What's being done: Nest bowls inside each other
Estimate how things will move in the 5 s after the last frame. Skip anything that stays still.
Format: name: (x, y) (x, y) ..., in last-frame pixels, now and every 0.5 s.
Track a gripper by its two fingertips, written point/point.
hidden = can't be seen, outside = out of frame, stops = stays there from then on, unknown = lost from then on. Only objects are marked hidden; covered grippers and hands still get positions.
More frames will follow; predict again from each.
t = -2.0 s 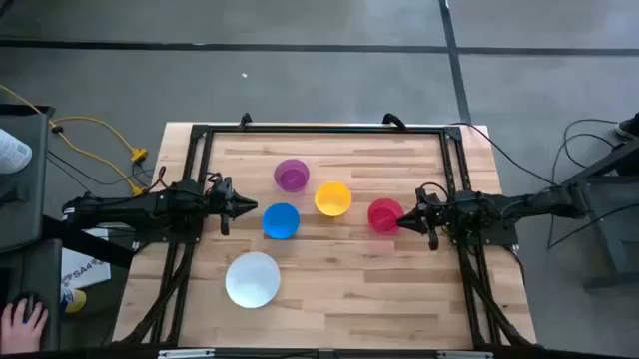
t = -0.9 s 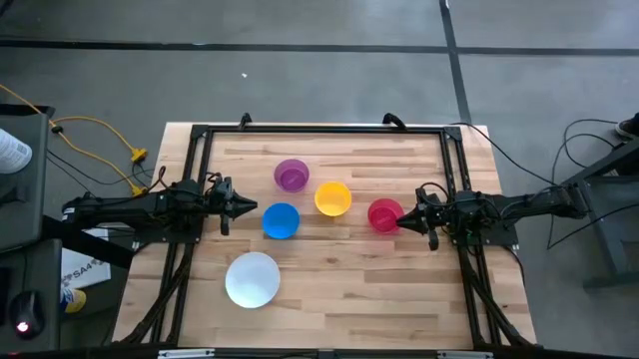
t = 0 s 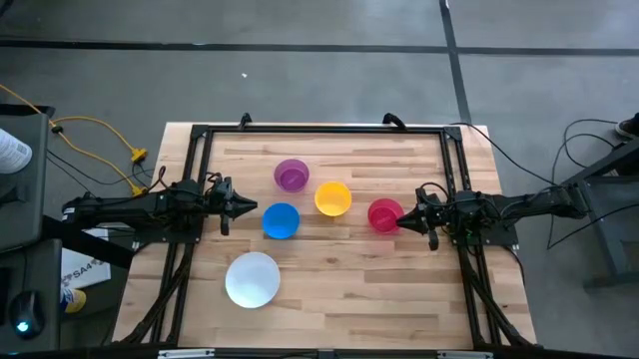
robot's left gripper: (257, 205)/(257, 207) (257, 209)/(257, 211) (278, 206)/(278, 208) (289, 203)/(288, 206) (286, 194)/(286, 196) (289, 191)/(289, 193) stops

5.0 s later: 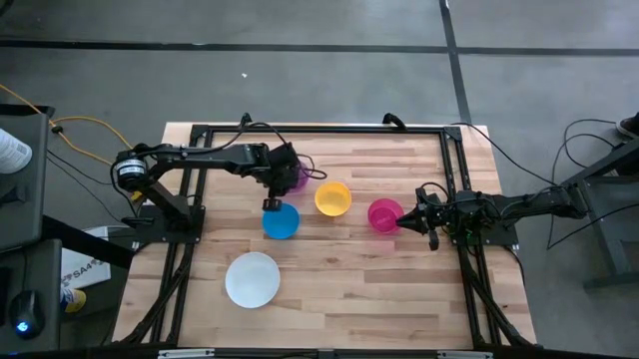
purple bowl: (292, 176) (292, 176) (292, 176) (292, 176) (292, 176) (292, 176) (291, 175) (287, 174) (283, 170) (274, 170) (270, 188)
robot's left gripper: (289, 190)/(289, 192) (286, 188)/(286, 190) (284, 186)/(282, 192) (284, 187)/(281, 193) (283, 186)/(281, 192) (284, 185)/(282, 191) (284, 184)/(283, 189) (283, 186)/(283, 187) (282, 182)/(282, 182) (269, 182)/(269, 182) (266, 205)/(266, 205)

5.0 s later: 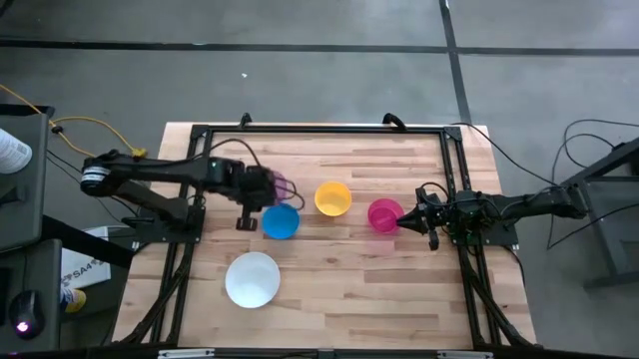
purple bowl: (270, 188) (262, 220) (252, 250) (255, 264) (253, 273) (252, 279) stops
robot's left gripper: (266, 205)/(266, 205) (256, 239)/(256, 239) (241, 271)/(241, 271) (247, 283)/(247, 283) (246, 293)/(246, 293) (246, 299)/(245, 300) (249, 296)/(248, 298) (253, 282)/(253, 284) (268, 255)/(267, 257) (279, 219)/(279, 221) (284, 203)/(284, 205)

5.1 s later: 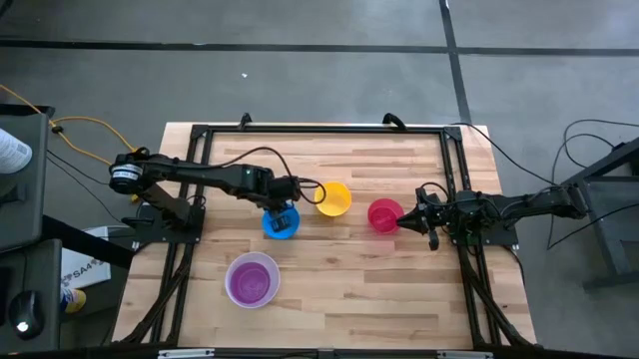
robot's left gripper: (284, 203)/(284, 205) (282, 210)/(283, 211) (277, 201)/(278, 202) (275, 204)/(276, 205) (273, 205)/(274, 206) (271, 203)/(275, 208) (267, 206)/(271, 211) (267, 208)/(270, 213) stops

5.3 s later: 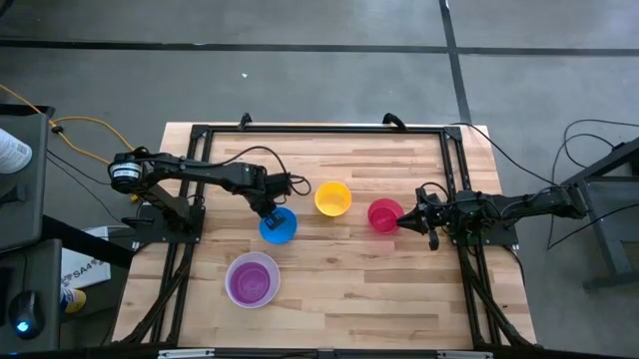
blue bowl: (278, 225) (278, 223) (278, 220) (278, 217) (264, 232) (250, 257) (244, 276) (245, 282) (247, 282) stops
robot's left gripper: (270, 210)/(270, 211) (274, 207)/(274, 207) (274, 200)/(274, 200) (271, 201)/(271, 201) (263, 204)/(263, 204) (246, 239)/(246, 239) (244, 257)/(244, 257) (244, 262)/(244, 262) (246, 261)/(246, 261) stops

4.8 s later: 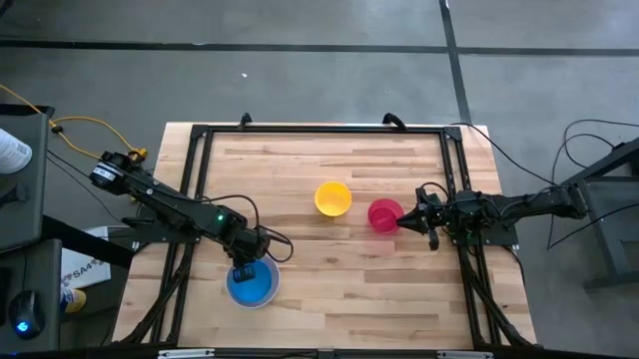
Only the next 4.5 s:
robot's left gripper: (250, 261)/(250, 263) (250, 260)/(251, 263) (250, 255)/(250, 258) (261, 231)/(261, 235) (274, 208)/(274, 211) (271, 198)/(271, 202) (258, 193)/(258, 197) (254, 193)/(254, 197) (254, 195)/(255, 198) (255, 204)/(255, 208)

